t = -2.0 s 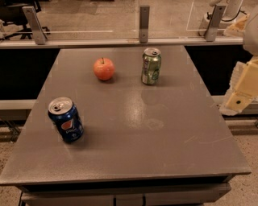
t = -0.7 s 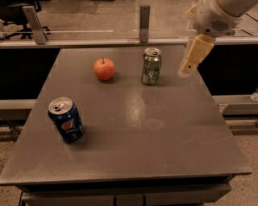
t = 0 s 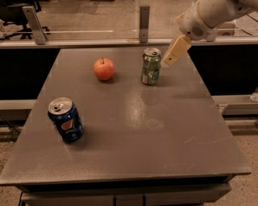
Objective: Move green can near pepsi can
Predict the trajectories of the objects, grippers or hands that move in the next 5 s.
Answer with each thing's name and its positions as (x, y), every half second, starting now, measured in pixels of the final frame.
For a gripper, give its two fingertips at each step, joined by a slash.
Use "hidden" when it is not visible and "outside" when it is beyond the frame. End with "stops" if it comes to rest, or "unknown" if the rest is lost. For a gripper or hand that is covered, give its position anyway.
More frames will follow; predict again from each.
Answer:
green soda can: (151, 66) (151, 66) (151, 66) (151, 66) (151, 66) (151, 66) (150, 66) (146, 62) (140, 62) (133, 64) (126, 66)
robot gripper: (164, 64)/(176, 19) (157, 68)/(169, 27) (151, 72)/(162, 35) (146, 74)/(156, 41) (144, 73)/(152, 43) (143, 69)/(148, 50) (141, 68)/(146, 53) (138, 65)/(143, 49) (132, 65)/(136, 48) (124, 68)/(129, 50) (117, 70)/(121, 51)

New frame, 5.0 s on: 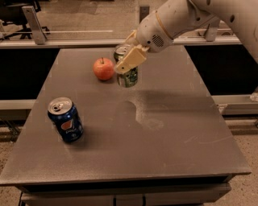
green soda can: (126, 66) (120, 74) (117, 78) (109, 82) (99, 88) (92, 93) (91, 97) (90, 99) (88, 100) stops
robot gripper: (117, 70)/(121, 51) (110, 78)/(115, 59) (106, 83)/(112, 63) (99, 87)/(104, 66) (89, 93)/(93, 71) (82, 100)/(85, 76) (82, 104)/(83, 78) (82, 107)/(81, 80) (81, 108)/(80, 80) (82, 110)/(79, 79) (86, 115)/(78, 74)

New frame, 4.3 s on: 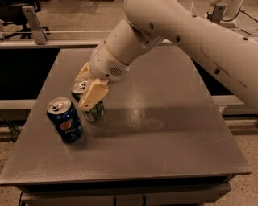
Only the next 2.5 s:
robot gripper: (81, 108)/(79, 80) (84, 113)/(78, 75) (88, 118)/(77, 71) (97, 123)/(85, 69) (116, 127)/(110, 74) (129, 130)/(127, 78)

